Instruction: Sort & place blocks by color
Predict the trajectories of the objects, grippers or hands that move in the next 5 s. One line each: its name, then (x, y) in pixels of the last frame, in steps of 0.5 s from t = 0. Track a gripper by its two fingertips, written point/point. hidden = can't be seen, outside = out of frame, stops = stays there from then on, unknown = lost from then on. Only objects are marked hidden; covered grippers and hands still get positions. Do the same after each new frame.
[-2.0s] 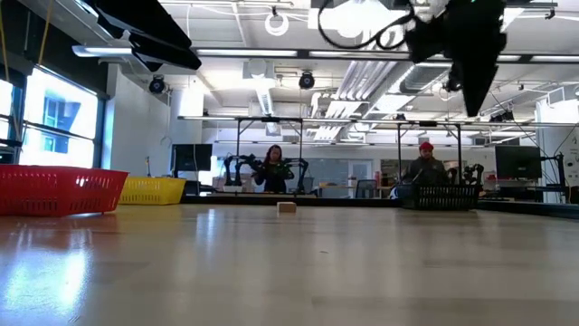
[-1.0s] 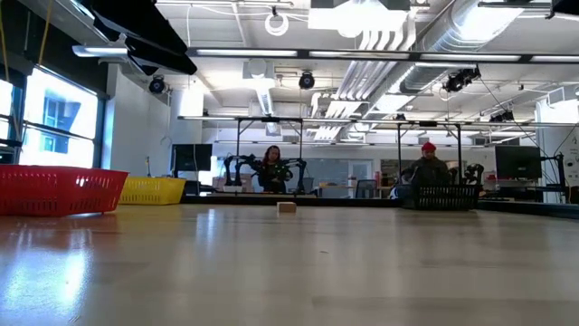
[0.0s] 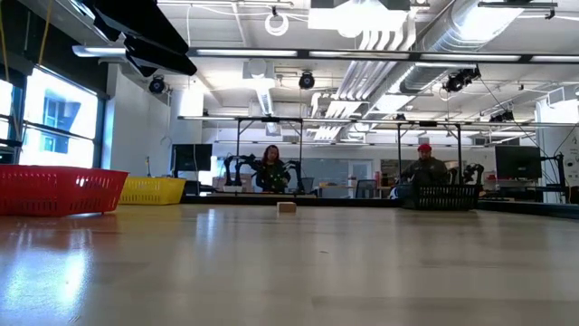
tan wooden block: hidden hidden hidden (519, 128) (330, 52) (259, 5) (240, 1) hidden hidden (202, 93) (184, 124)
robot's left gripper: (200, 77)/(194, 62) (200, 77)/(194, 62) (200, 77)/(194, 63) (201, 76)/(194, 63) (214, 55)/(208, 38) (224, 36)/(219, 15) (234, 11)/outside outside (236, 16)/(233, 7) (199, 106)/(204, 108) (180, 125)/(186, 127)
robot's right gripper: outside outside outside (510, 123)/(496, 131) (303, 32)/(310, 45) outside outside outside outside (241, 46)/(255, 61) (271, 86)/(280, 106)

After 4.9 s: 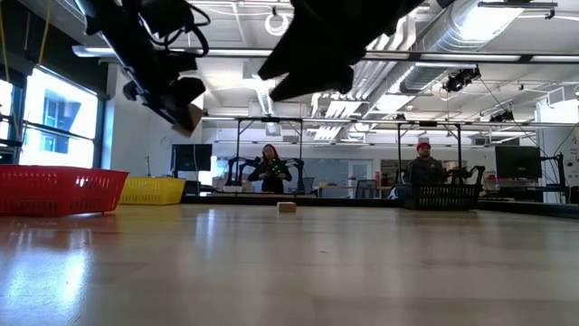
tan wooden block: (187, 120) (170, 144) (164, 158) (163, 169) (159, 180) (155, 191) stops
blue block: hidden hidden hidden hidden hidden hidden hidden hidden (545, 158) (381, 48) (328, 16)
robot's left gripper: (183, 122)/(189, 124) (164, 143)/(171, 145) (154, 159)/(163, 162) (156, 160)/(168, 164) (166, 161)/(179, 163) (192, 159)/(203, 158) (204, 157)/(213, 154) (212, 151)/(220, 145) (246, 120)/(246, 110) (269, 69)/(264, 48) (294, 16)/outside
robot's right gripper: (261, 76)/(271, 95) (283, 77)/(293, 102) (353, 121)/(356, 139) (426, 136)/(427, 143) outside outside outside outside (564, 173)/(551, 181) (352, 42)/(353, 57) outside/(307, 3)

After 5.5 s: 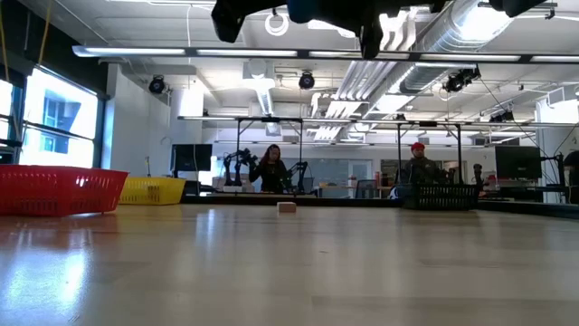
blue block: (303, 5) (297, 3) (288, 13) (213, 103) (125, 145) (88, 141) hidden hidden hidden hidden hidden
robot's left gripper: (301, 0)/outside (304, 3)/outside (300, 12)/outside (231, 116)/(233, 115) (152, 141)/(152, 146) (89, 143)/(88, 150) (63, 159)/(58, 167) (38, 161)/(28, 172) (83, 132)/(77, 139) (39, 91)/(12, 75) outside
robot's right gripper: outside/(289, 3) outside outside/(284, 12) (288, 16)/(293, 48) (290, 22)/(294, 52) (290, 26)/(295, 55) (290, 28)/(295, 57) (290, 28)/(295, 57) (291, 28)/(296, 58) (298, 40)/(302, 69) (298, 41)/(303, 70)

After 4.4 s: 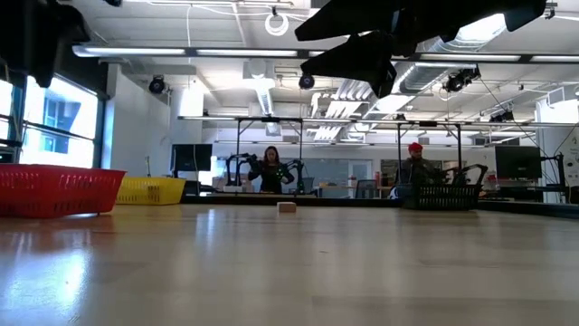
light green block: hidden hidden hidden hidden hidden (61, 201) (163, 177) (302, 122) (364, 37) (393, 2) (395, 1)
robot's left gripper: (61, 98)/(42, 89) outside outside outside outside (39, 233)/(4, 243) (206, 202)/(192, 205) (321, 147)/(321, 137) (388, 54)/(391, 35) (400, 7)/outside outside
robot's right gripper: (297, 39)/(302, 68) (298, 41)/(303, 69) (298, 43)/(303, 71) (299, 41)/(304, 70) (306, 38)/(309, 68) (310, 44)/(312, 74) (339, 18)/(328, 48) (372, 9)/(362, 15) outside outside outside

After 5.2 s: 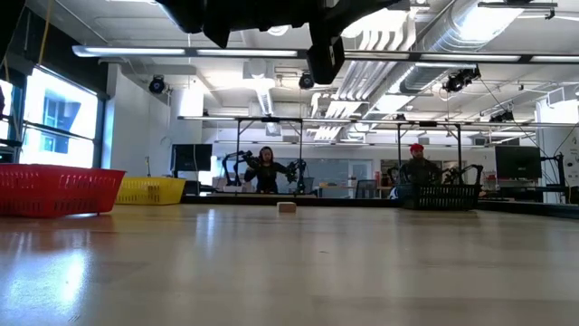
light green block: (394, 1) (391, 1) (387, 3) hidden hidden hidden hidden hidden (421, 171) hidden hidden
robot's left gripper: (400, 3)/outside (398, 8)/outside (397, 22)/outside (374, 75)/(377, 47) (347, 116)/(355, 104) (313, 143)/(322, 144) (297, 119)/(305, 120) (290, 116)/(297, 120) (293, 116)/(300, 119) (292, 116)/(300, 119) (268, 93)/(274, 94)
robot's right gripper: outside outside outside (372, 27)/(381, 23) (362, 67)/(372, 61) (349, 96)/(356, 90) (355, 141)/(362, 136) (390, 156)/(397, 152) (414, 174)/(423, 172) (413, 181)/(423, 181) (407, 171)/(423, 172)

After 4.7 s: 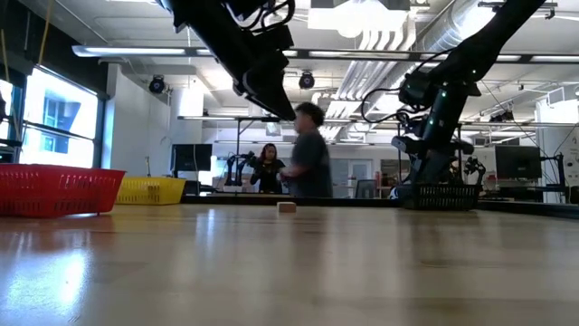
robot's left gripper: (287, 114)/(294, 116) (254, 83)/(260, 83) (226, 99)/(232, 101) (198, 138)/(202, 139) (159, 173)/(165, 174) (142, 185)/(148, 188) (158, 176)/(164, 179) (234, 125)/(243, 123) (228, 104)/(236, 103) (199, 96)/(207, 95) (194, 107)/(202, 107)
robot's right gripper: (413, 181)/(427, 181) (392, 154)/(408, 159) (339, 109)/(351, 119) (333, 100)/(344, 112) (333, 101)/(344, 113) (334, 103)/(346, 114) (336, 106)/(347, 117) (333, 102)/(344, 115) (313, 60)/(324, 73) (294, 98)/(309, 107) (282, 151)/(300, 158)

